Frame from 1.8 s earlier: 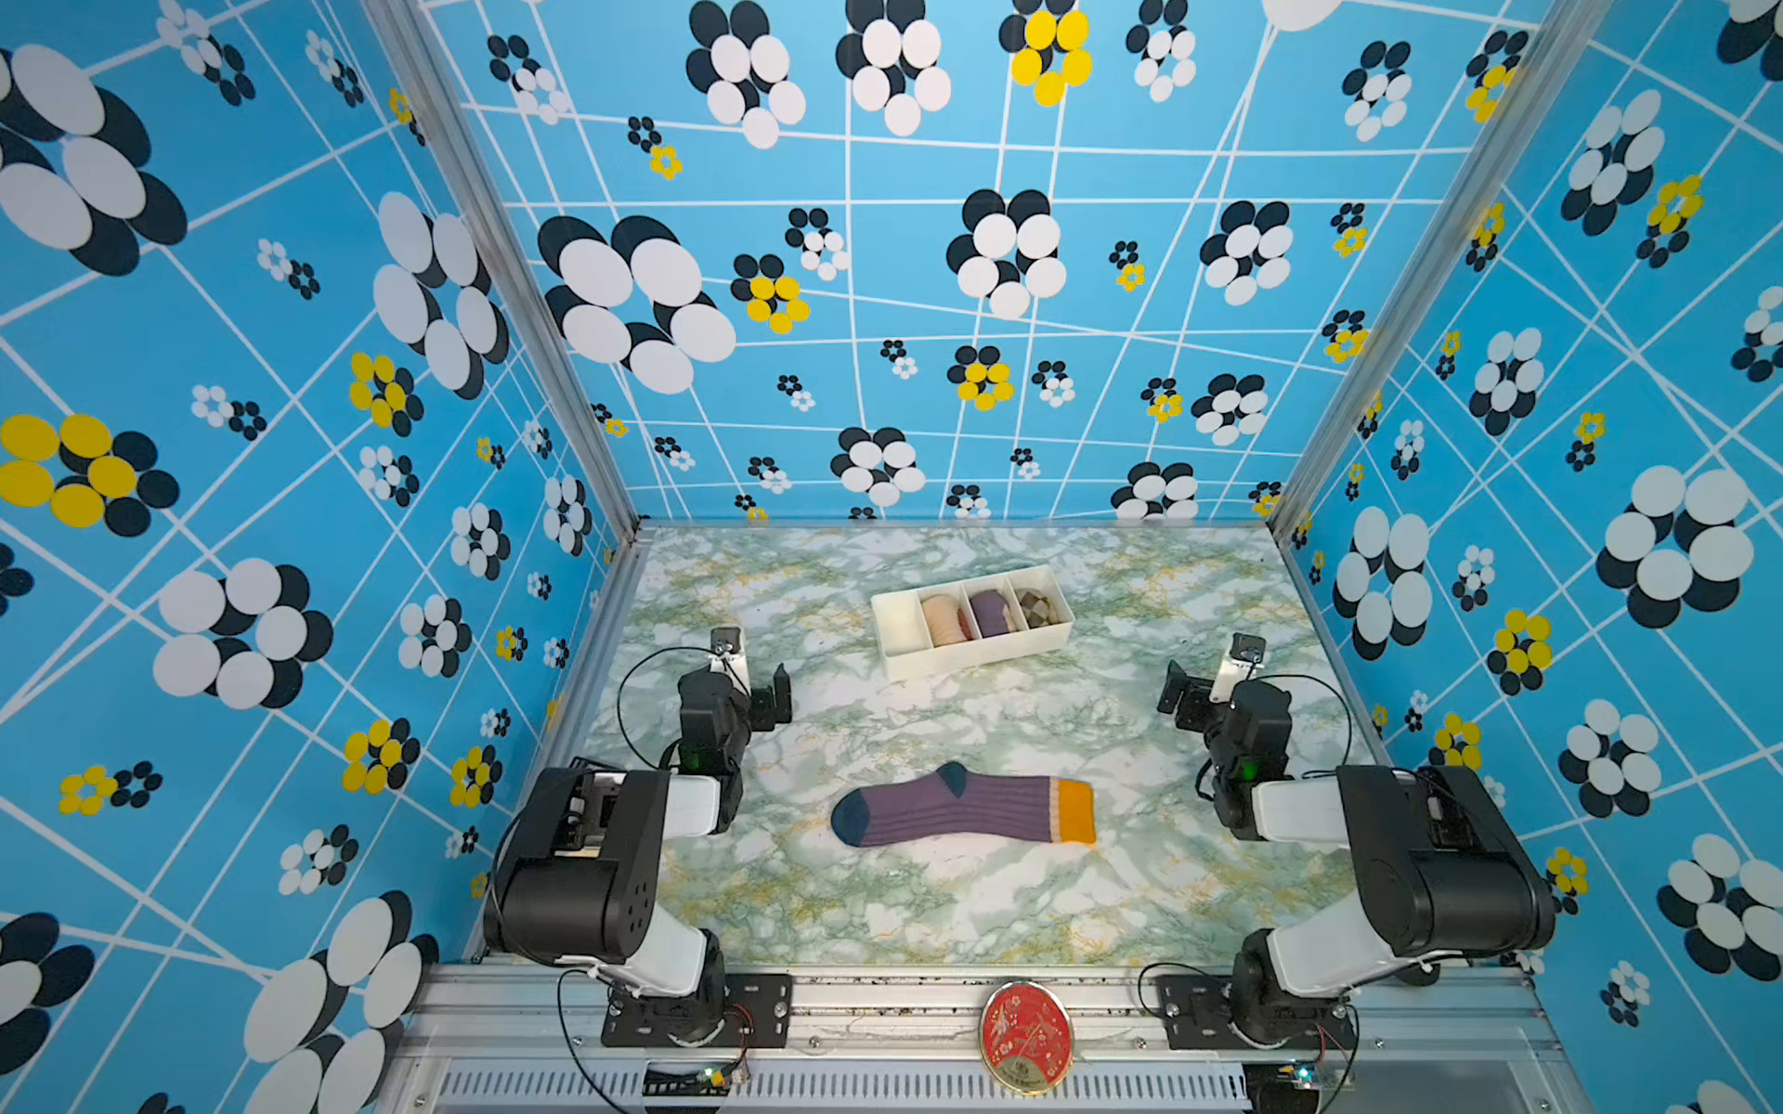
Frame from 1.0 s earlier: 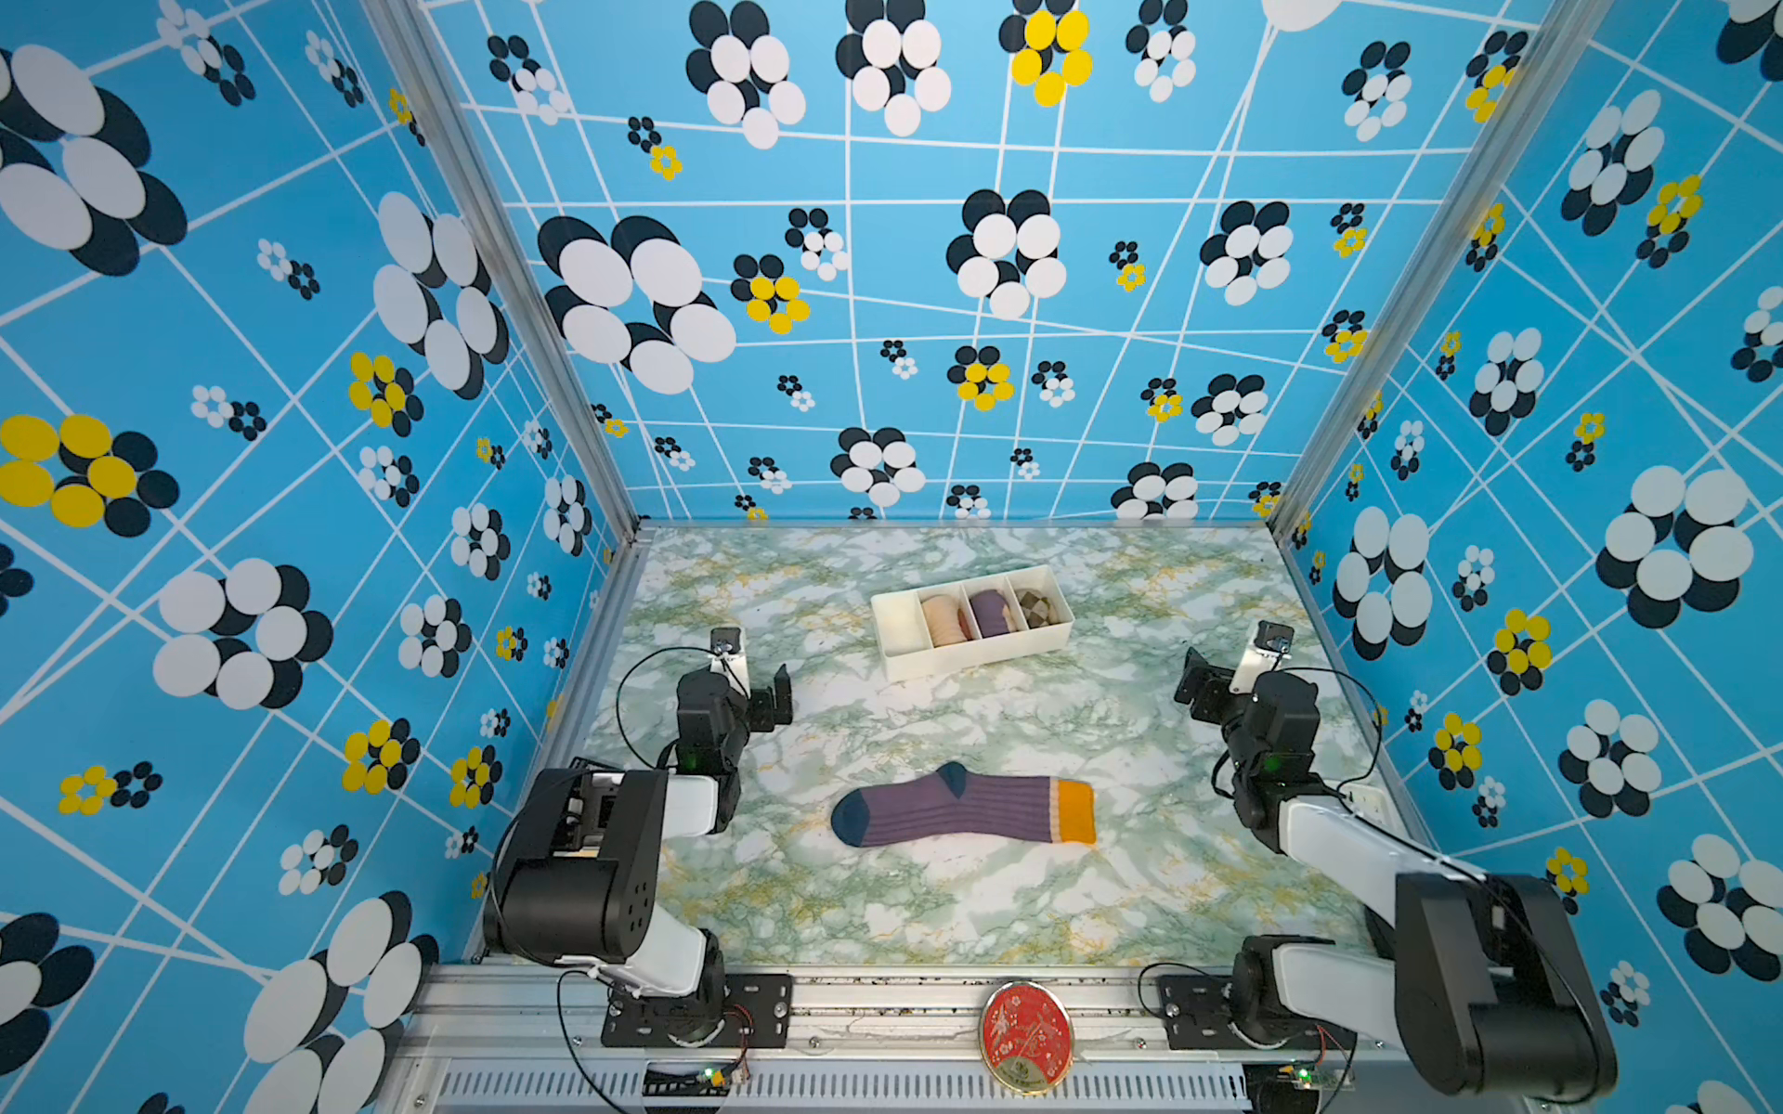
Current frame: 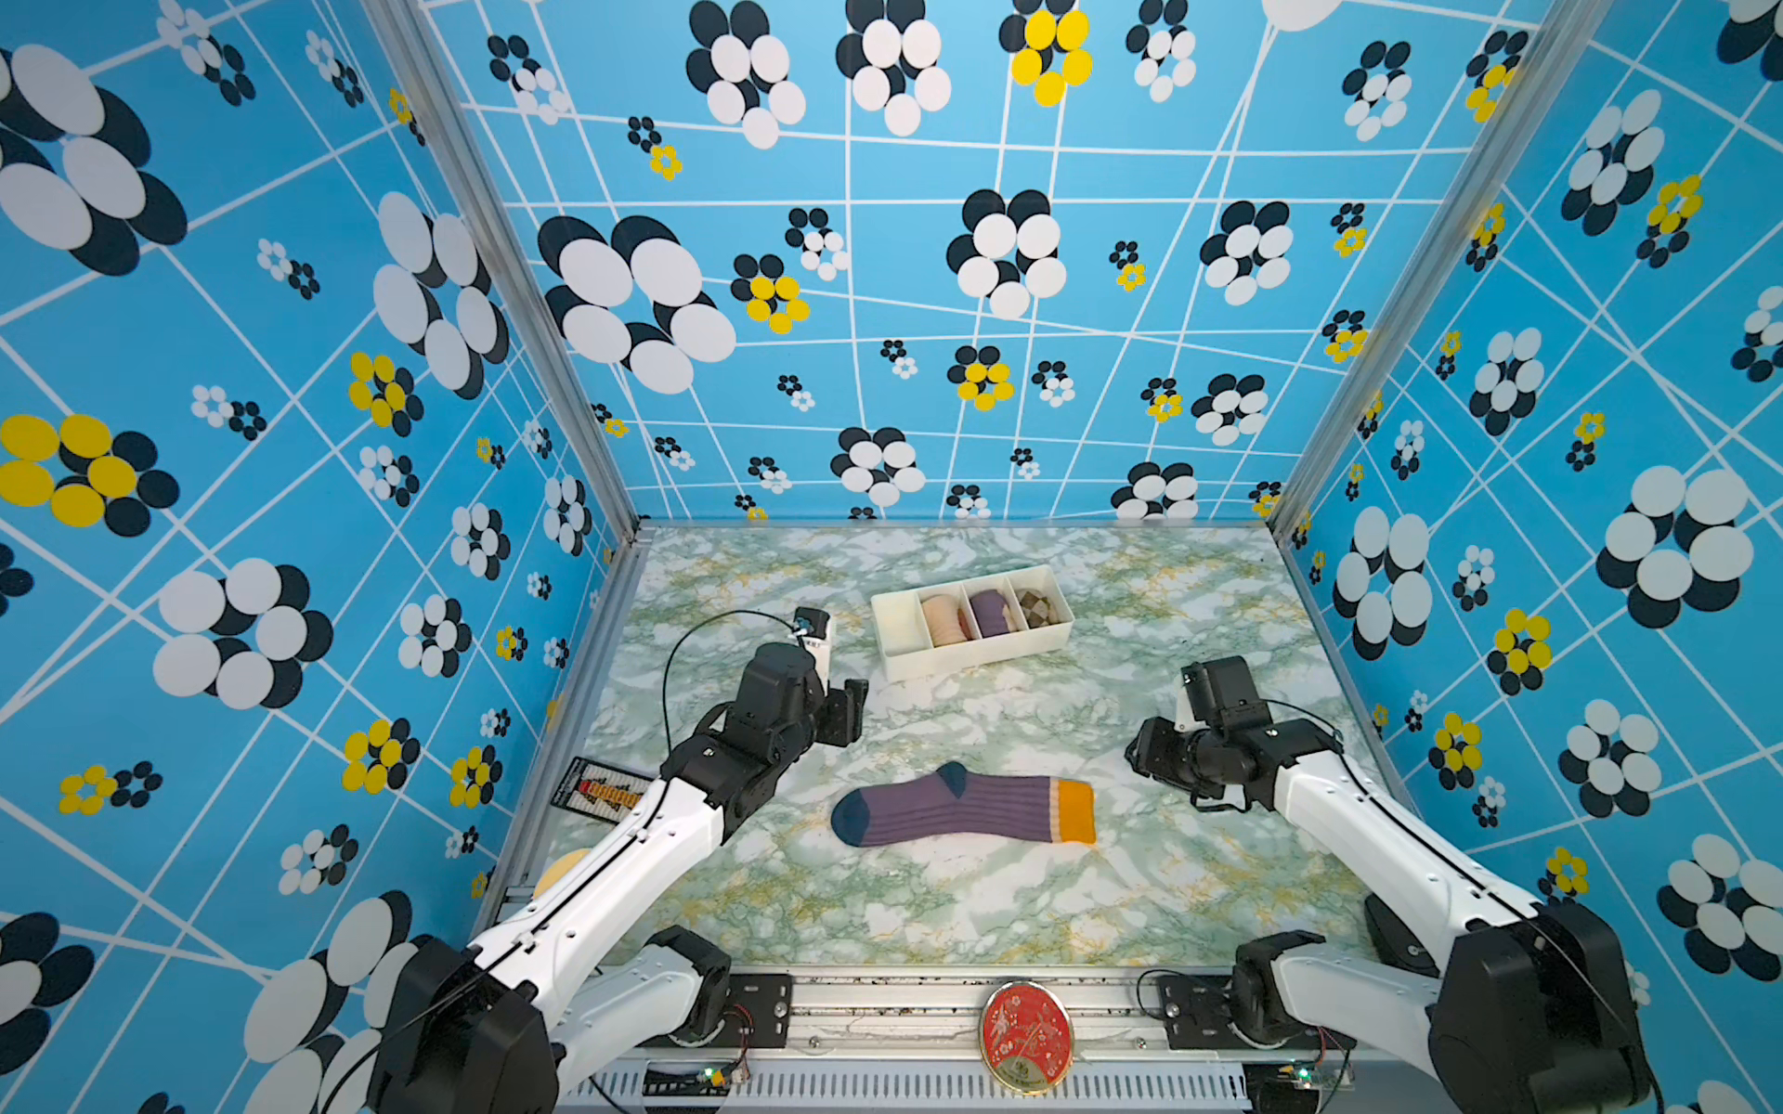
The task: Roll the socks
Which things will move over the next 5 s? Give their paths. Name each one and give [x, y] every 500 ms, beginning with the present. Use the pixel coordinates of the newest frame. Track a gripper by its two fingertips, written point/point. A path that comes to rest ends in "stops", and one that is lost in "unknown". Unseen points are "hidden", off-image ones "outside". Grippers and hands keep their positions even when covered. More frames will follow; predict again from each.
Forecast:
robot's left gripper: [822, 678]/[867, 685] [831, 699]/[875, 706] stops
robot's right gripper: [1128, 753]/[1160, 766] [1090, 813]/[1117, 823] [1077, 811]/[1100, 820] [1079, 813]/[1099, 820] [1084, 812]/[1085, 812] [1085, 811]/[1087, 811] [1067, 790]/[1069, 790] [1028, 786]/[1029, 786] [1007, 794]/[1009, 794] [987, 799]/[1003, 796] [969, 778]/[995, 775]

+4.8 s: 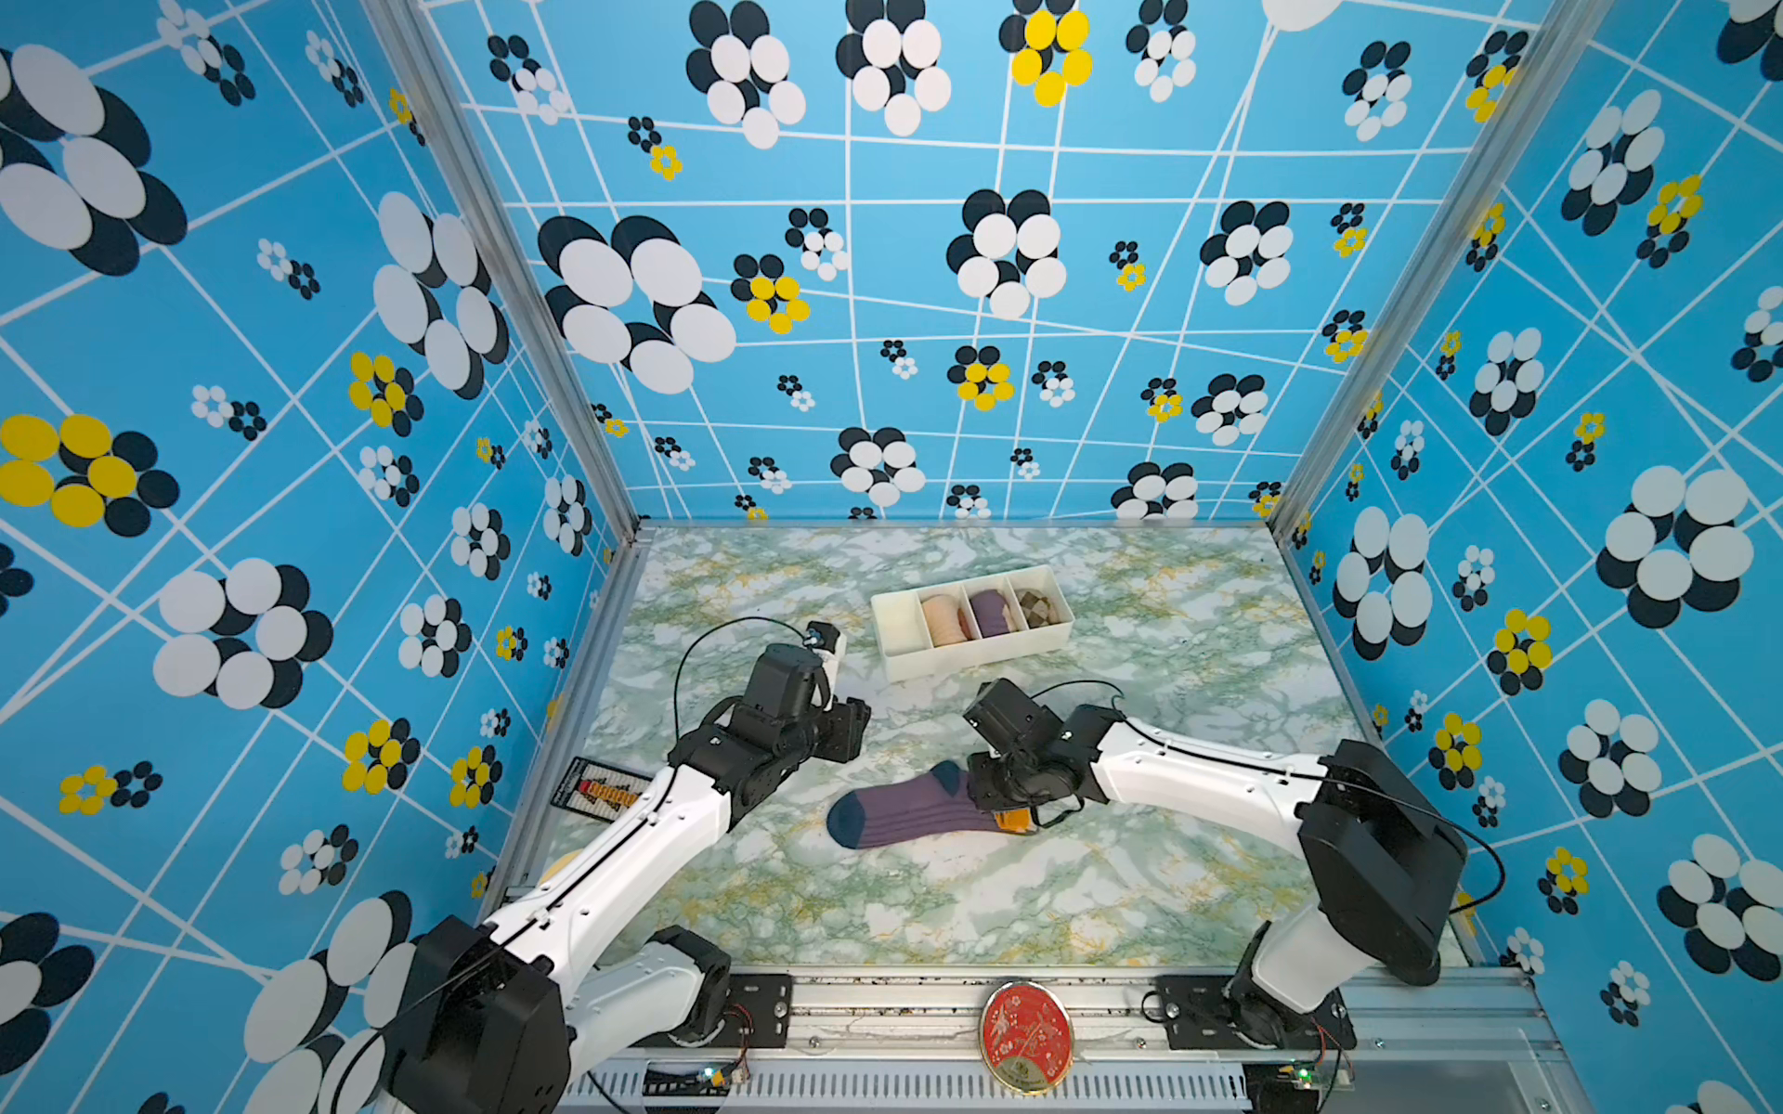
robot's left gripper: [831, 706]/[869, 713] [877, 727]/[903, 736] [998, 760]/[999, 761] [1024, 792]/[1024, 792] [1017, 800]/[1017, 800] [999, 798]/[999, 798] stops
robot's right gripper: [969, 792]/[995, 788] [1033, 758]/[1054, 760] [1064, 790]/[1083, 793] [1063, 794]/[1082, 798] [1062, 797]/[1081, 801] [1058, 796]/[1075, 800] [1052, 802]/[1069, 806] [1036, 796]/[1051, 799] [1025, 794]/[1040, 798] stops

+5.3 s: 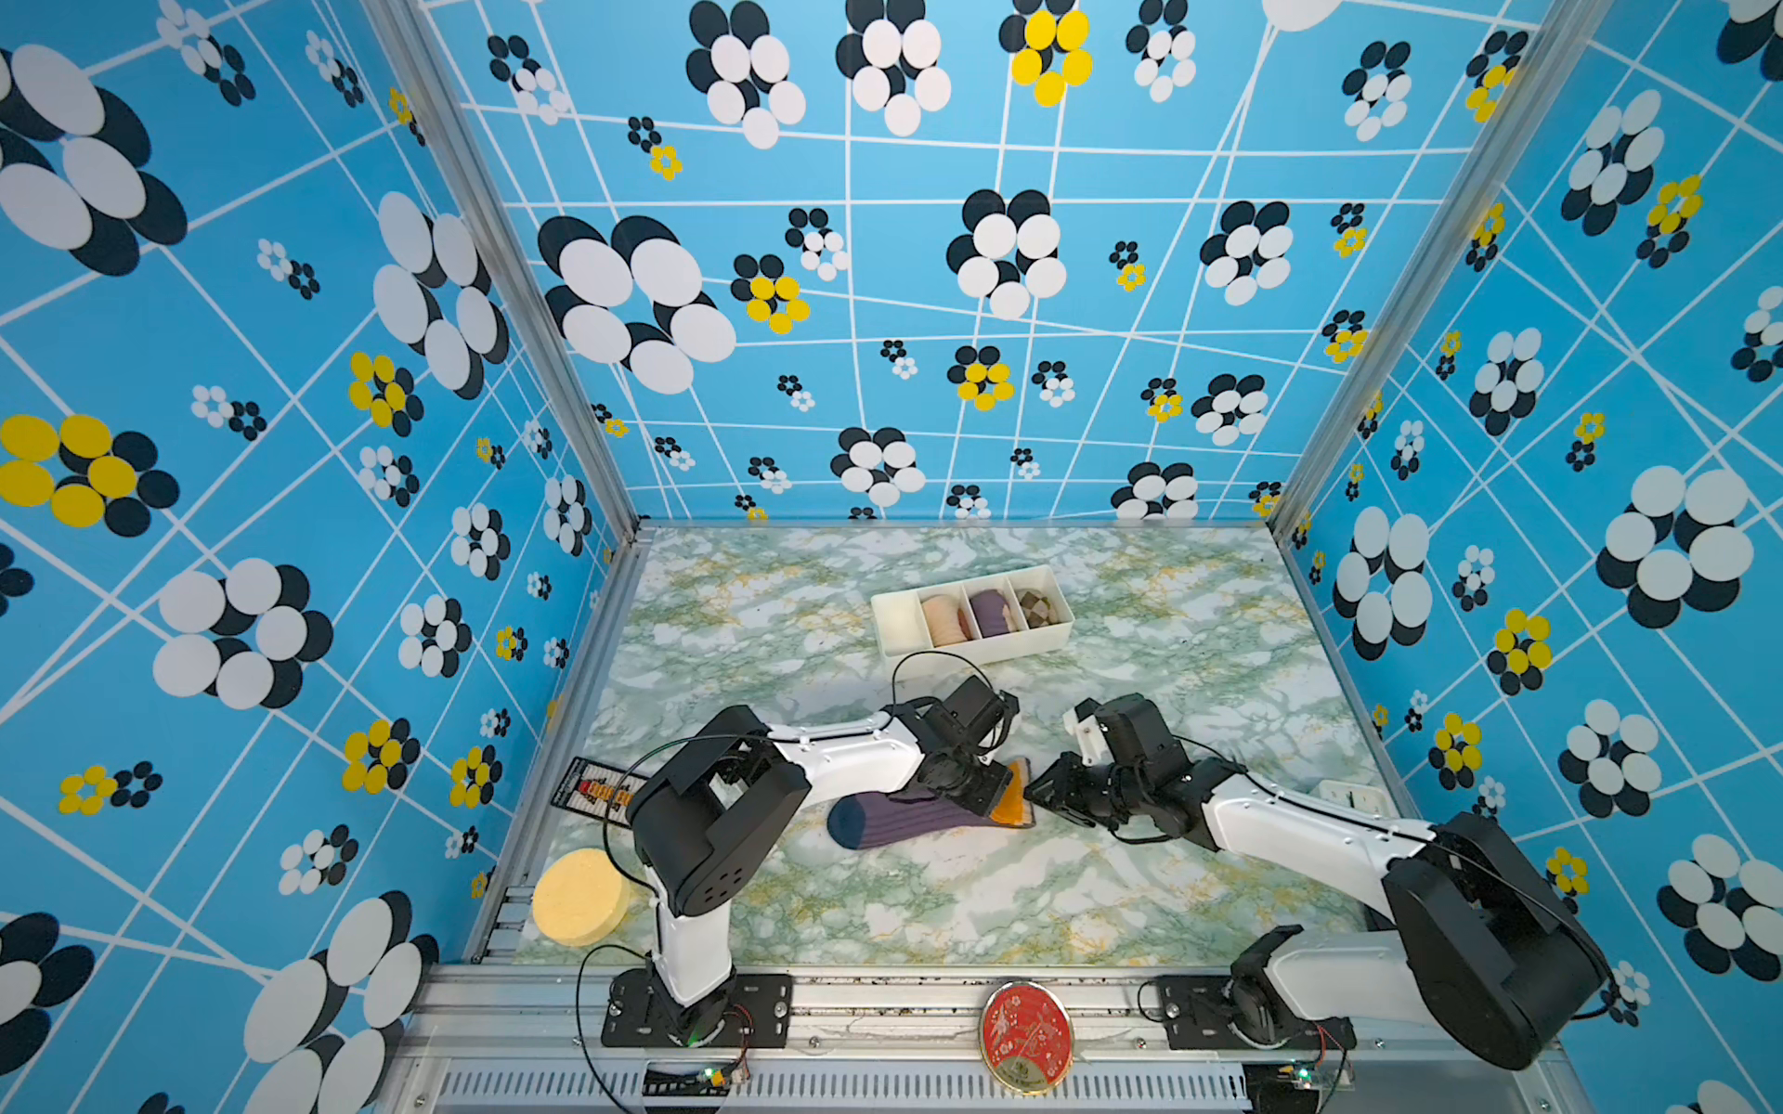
robot's left gripper: [992, 794]/[992, 794] [992, 794]/[992, 794] [992, 794]/[992, 794] [991, 793]/[991, 793] [990, 793]/[990, 793] [989, 794]/[989, 794] [988, 794]/[988, 794] [988, 794]/[988, 794] [987, 794]/[987, 794] [980, 770]/[980, 770] [931, 779]/[931, 779]

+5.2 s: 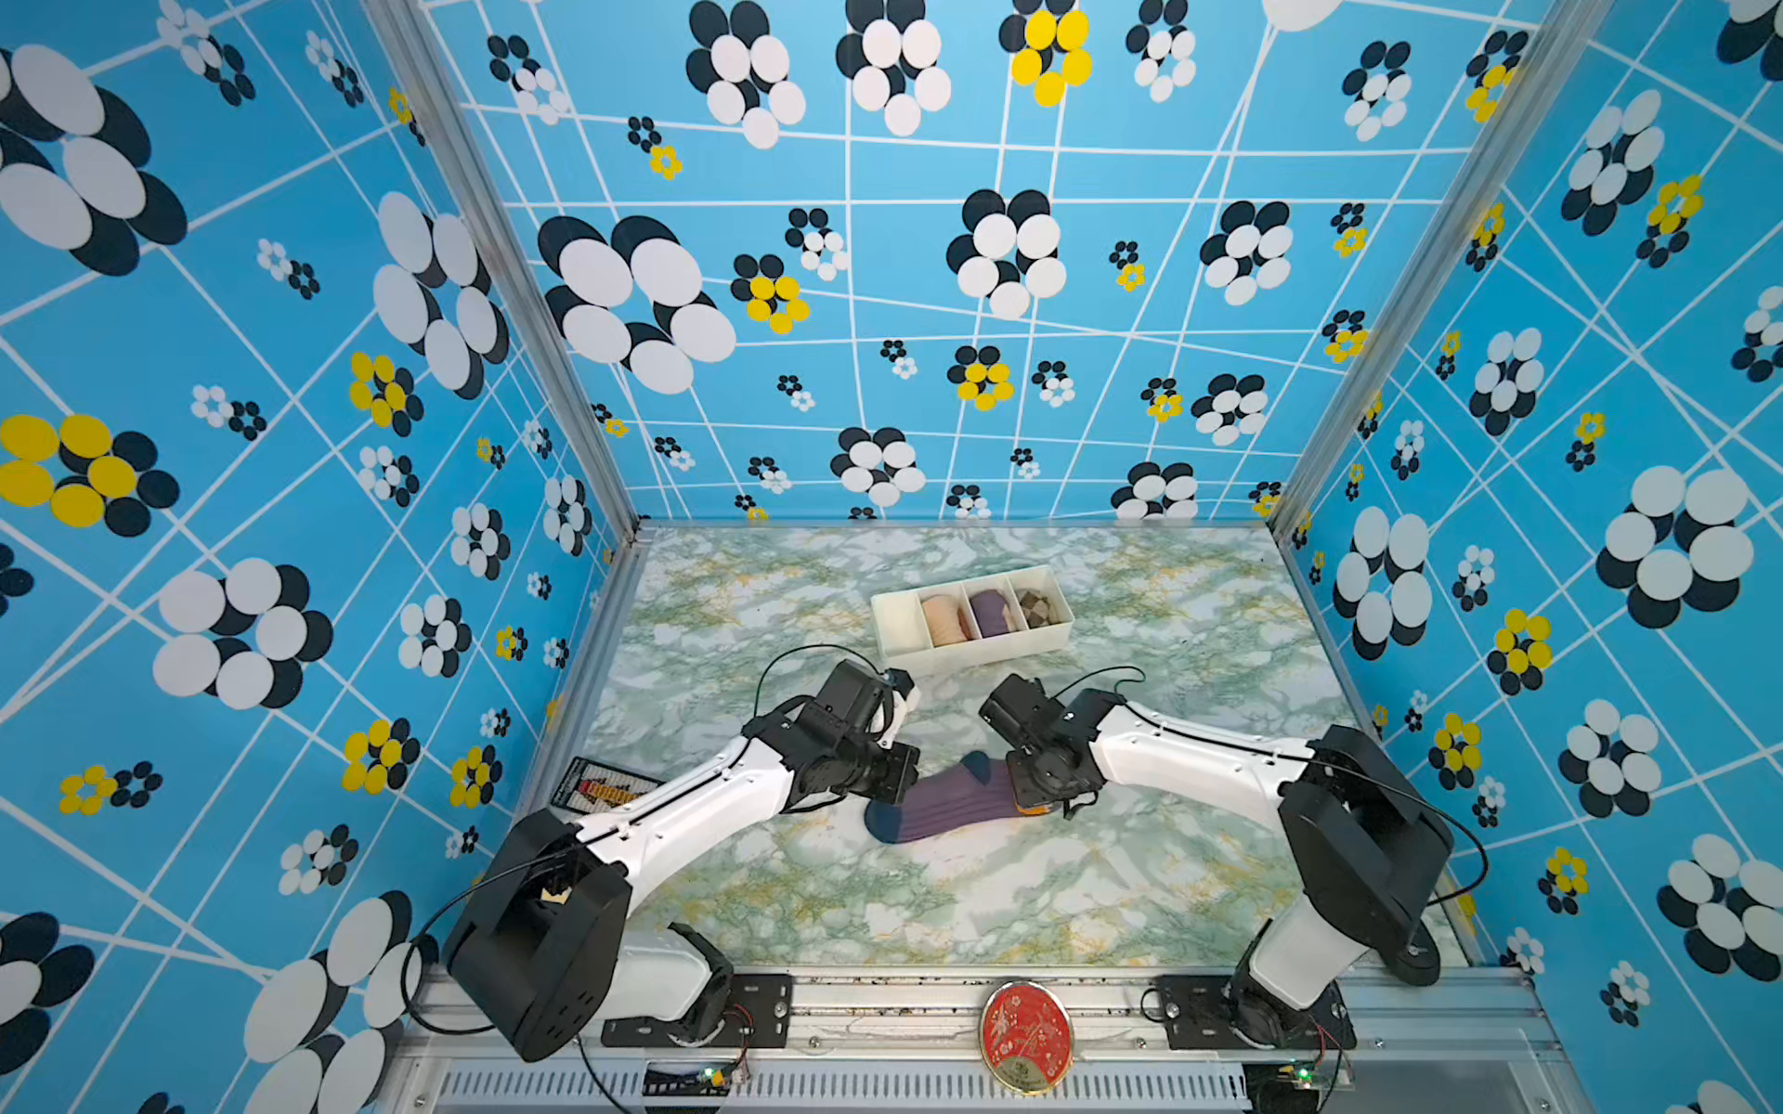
purple sock with orange cuff: [958, 797] [942, 799] [931, 802] [923, 804] [914, 805] [909, 805] [902, 805] stops
robot's left gripper: [916, 779]/[916, 779] [889, 798]/[889, 798] stops
robot's right gripper: [1043, 783]/[1045, 782] [1024, 780]/[1026, 779] [1010, 784]/[1020, 779] [997, 791]/[1011, 783] [981, 802]/[998, 793] [963, 810]/[985, 800] [955, 811]/[980, 802] [947, 810]/[972, 802] [943, 808]/[968, 799] stops

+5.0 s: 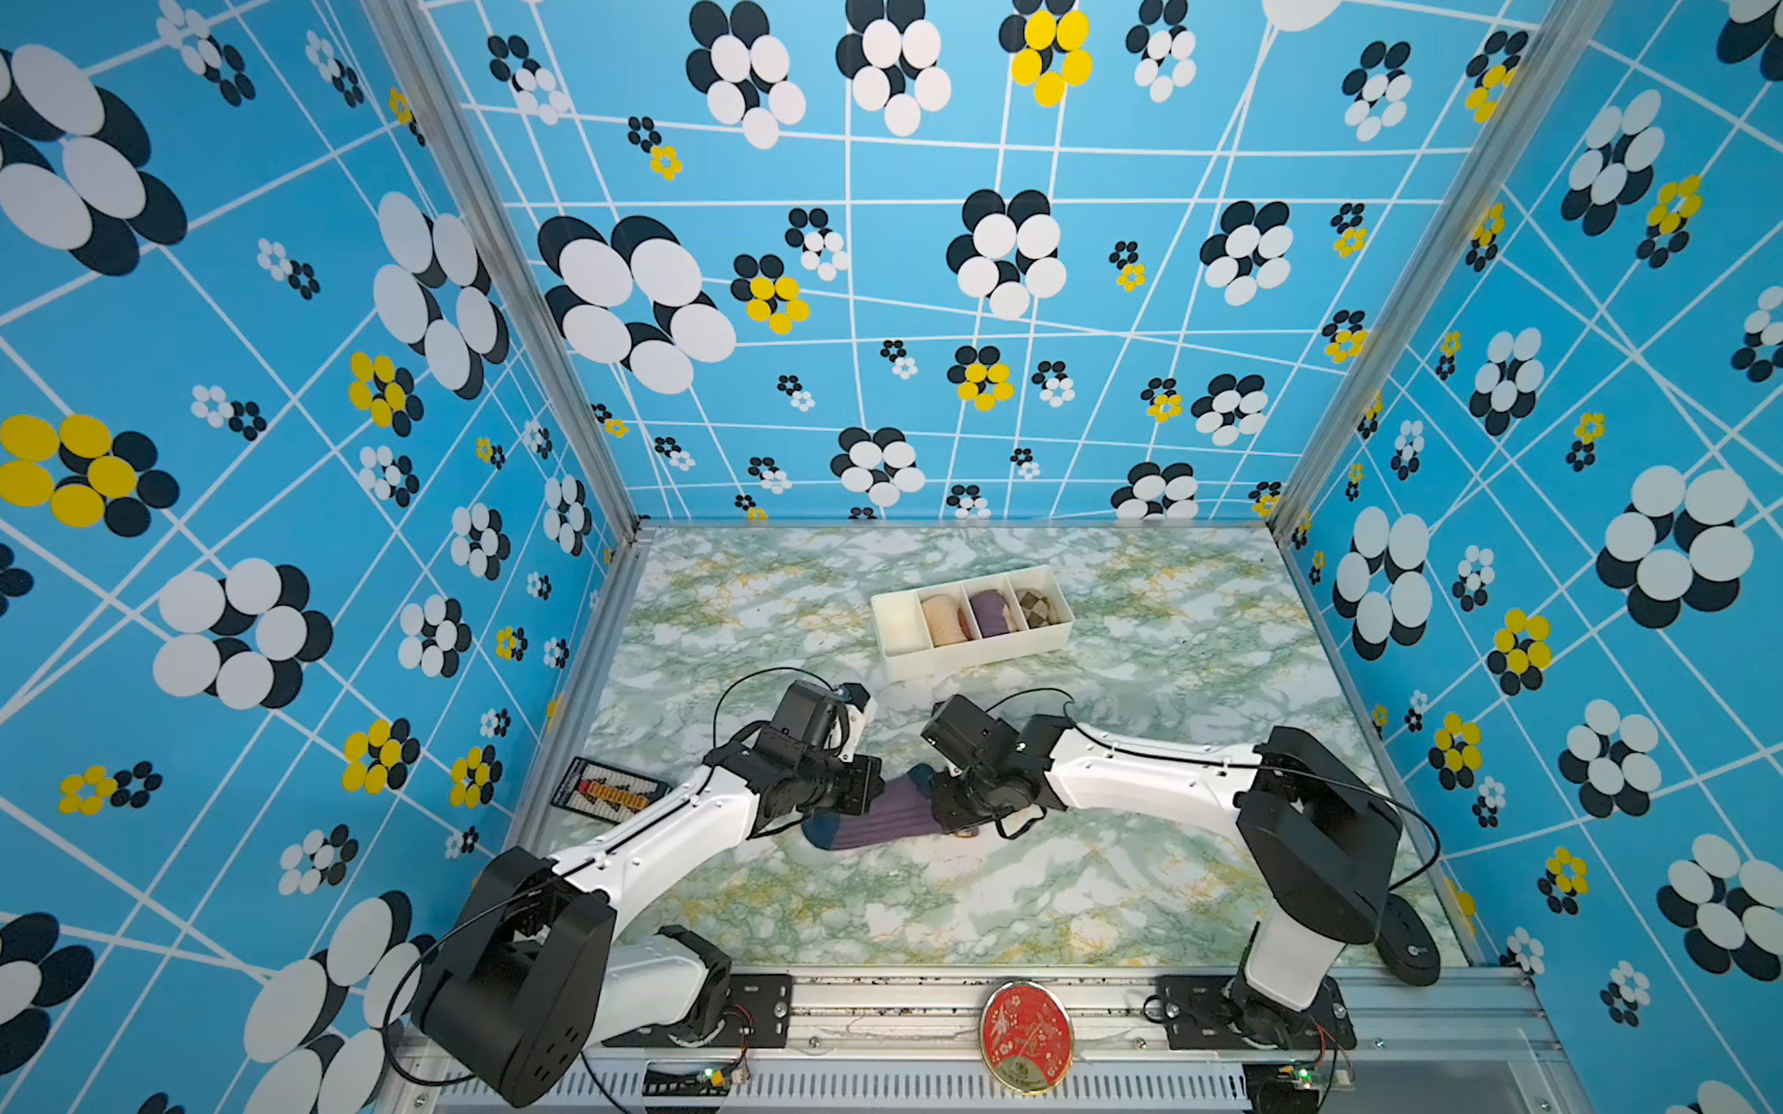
robot's left gripper: [883, 788]/[883, 788] [885, 789]/[885, 789] [906, 802]/[906, 802] [940, 811]/[940, 811] [948, 811]/[948, 811] [951, 817]/[951, 817] [947, 795]/[947, 795] stops

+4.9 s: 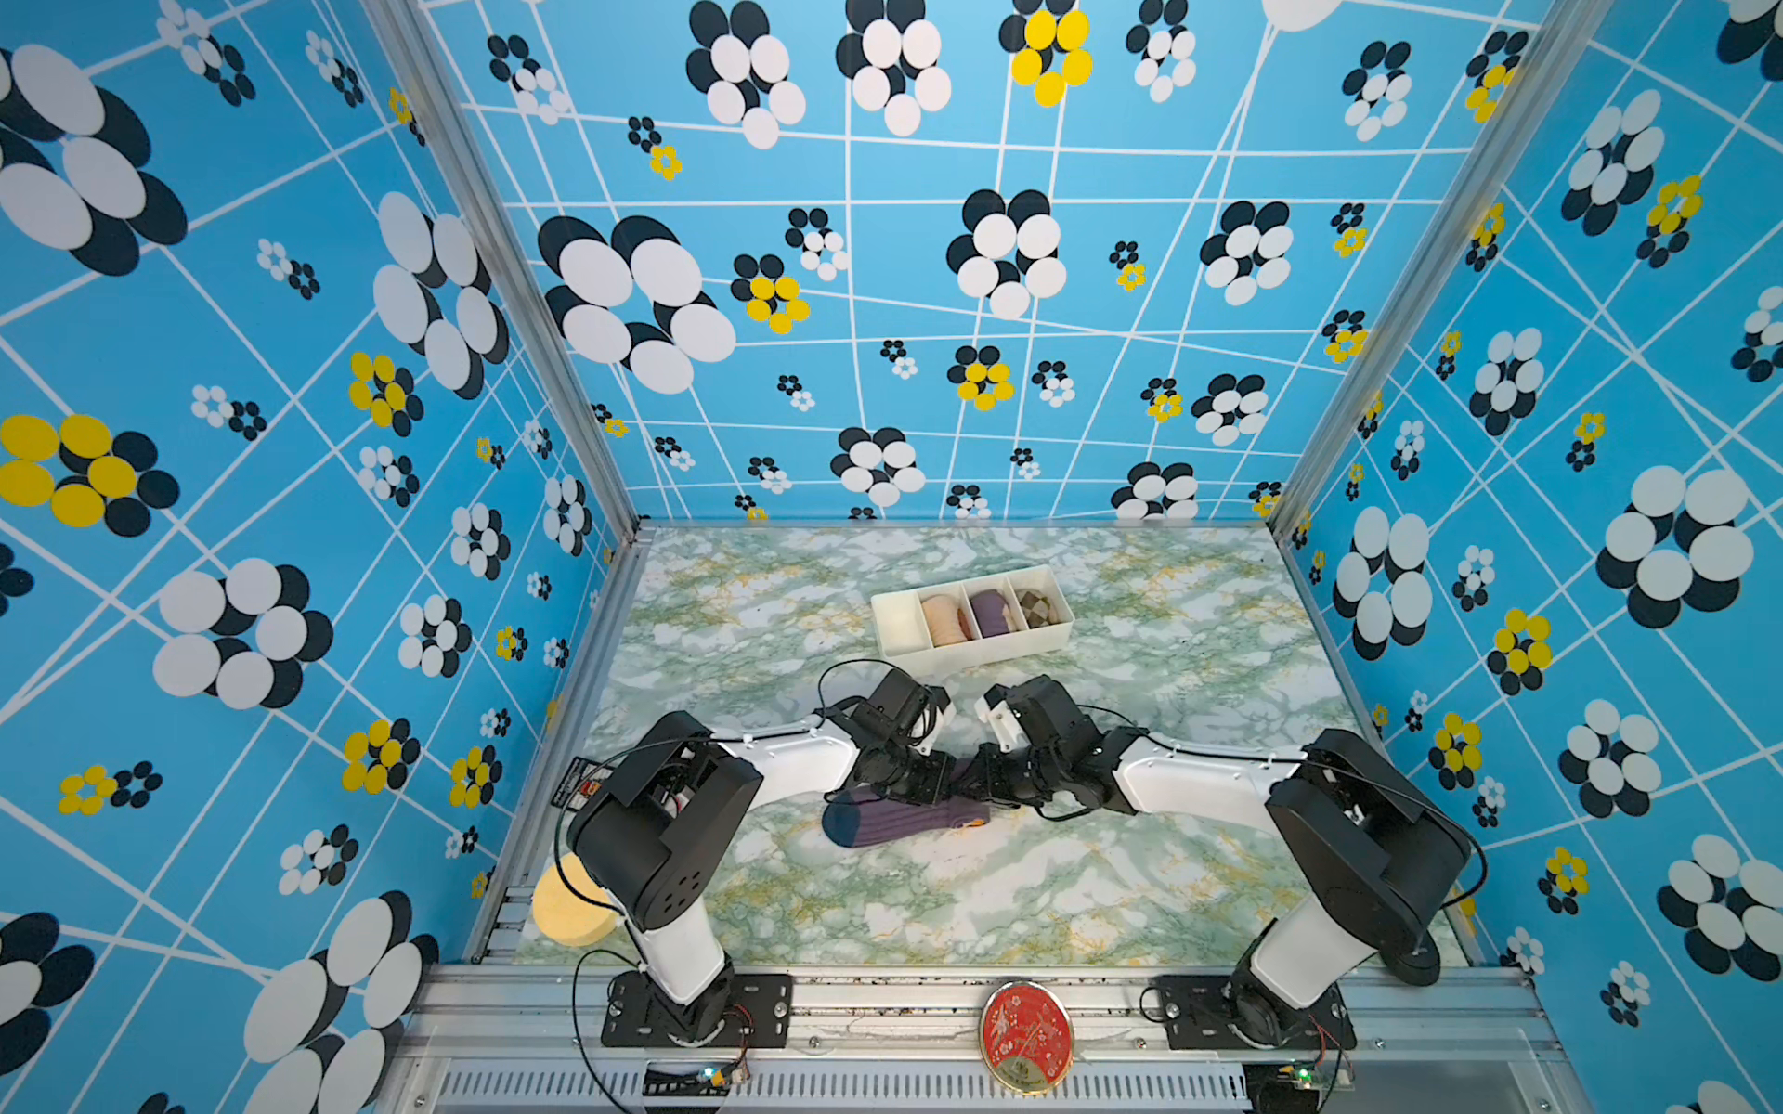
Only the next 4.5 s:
purple sock with orange cuff: [908, 802] [911, 802] [911, 802] [912, 802] [913, 802] [922, 803] [935, 804] [953, 795] [975, 788] [973, 790]
robot's right gripper: [953, 789]/[958, 790] [977, 778]/[995, 780] [980, 791]/[1000, 793] [972, 792]/[991, 795] [963, 788]/[979, 791] [975, 791]/[981, 791] [989, 787]/[996, 786] [1013, 774]/[1022, 772] stops

